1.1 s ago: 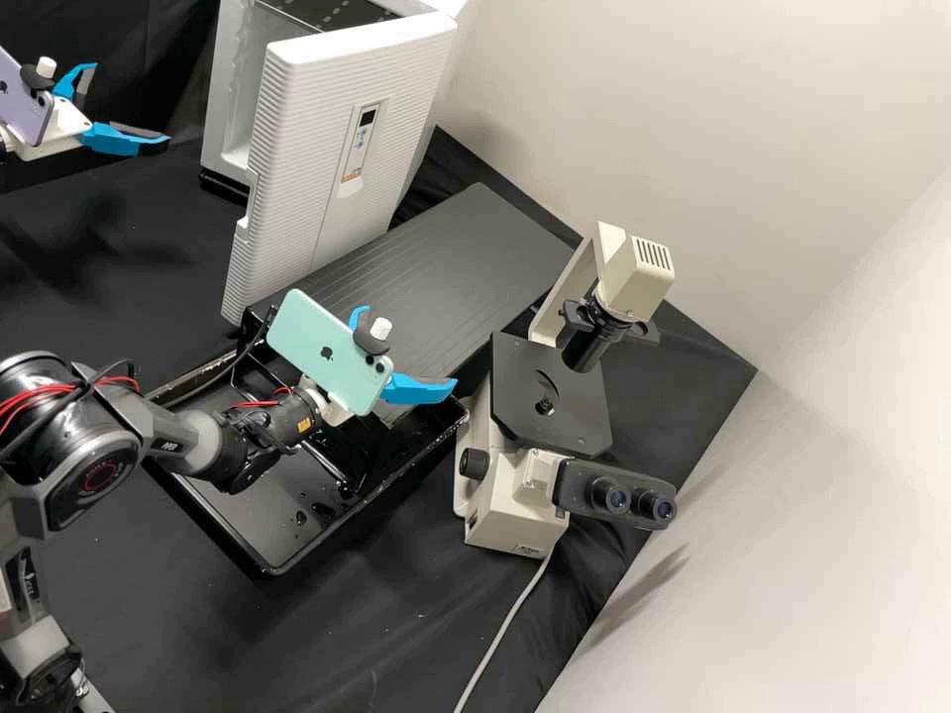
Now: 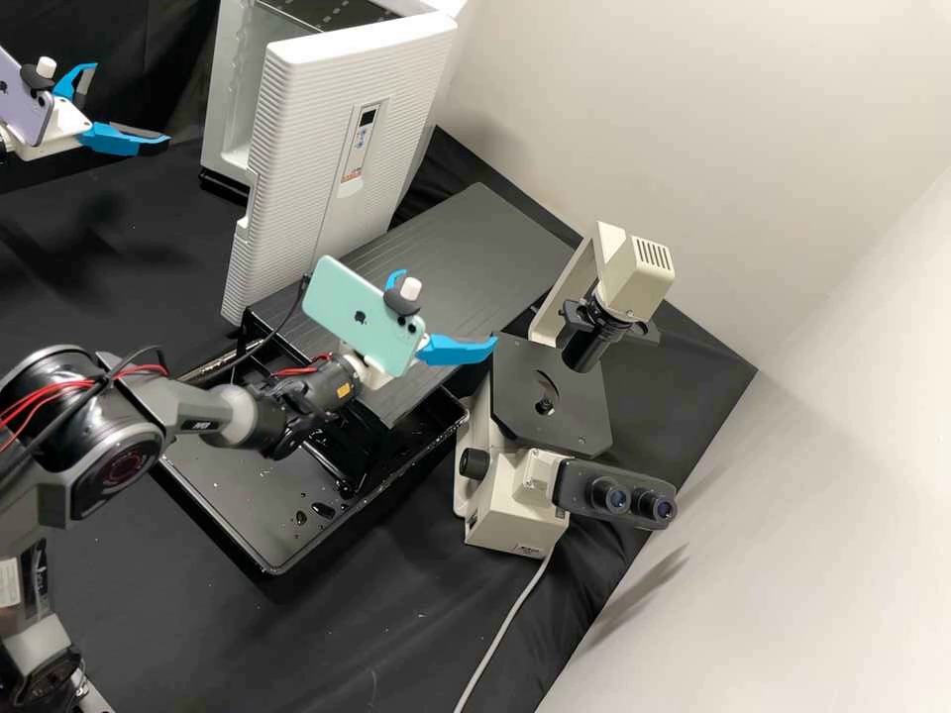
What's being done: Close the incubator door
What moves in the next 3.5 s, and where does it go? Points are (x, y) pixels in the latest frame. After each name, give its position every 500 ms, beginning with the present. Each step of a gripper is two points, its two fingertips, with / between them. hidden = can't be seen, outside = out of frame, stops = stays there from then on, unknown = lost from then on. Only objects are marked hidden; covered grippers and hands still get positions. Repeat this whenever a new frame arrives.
white incubator door: (337, 155) (337, 155) (337, 155) (337, 155) (336, 154) (326, 145) (312, 120) (311, 108)
right gripper: (406, 270)/(498, 339) (439, 204)/(535, 262) (465, 139)/(566, 188) (430, 66)/(539, 101) (396, 43)/(510, 62) (368, 29)/(480, 33) (333, 0)/(446, 0) (321, 0)/(434, 0)

